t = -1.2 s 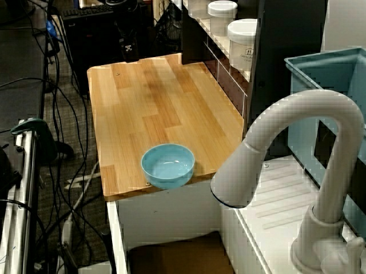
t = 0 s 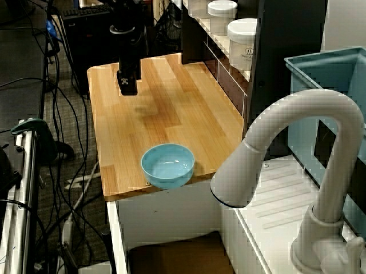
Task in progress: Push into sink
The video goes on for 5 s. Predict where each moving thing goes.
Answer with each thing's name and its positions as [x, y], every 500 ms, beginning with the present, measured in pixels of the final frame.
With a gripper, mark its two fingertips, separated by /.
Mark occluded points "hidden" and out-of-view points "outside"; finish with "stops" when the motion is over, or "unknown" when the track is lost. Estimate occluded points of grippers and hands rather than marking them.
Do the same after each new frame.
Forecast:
light blue bowl: [168, 166] [168, 166] [168, 166] [168, 166] [168, 166] [170, 173] [192, 221] [212, 267] stops
black robot gripper: [129, 94]/[131, 91] [138, 108]/[140, 105] [145, 122]/[146, 118] [149, 137]/[151, 134] [152, 147]/[154, 143] [155, 157]/[157, 154] [148, 176]/[150, 173] [140, 193]/[143, 189] [137, 191]/[140, 188] [135, 190]/[138, 187] [134, 190]/[138, 187]

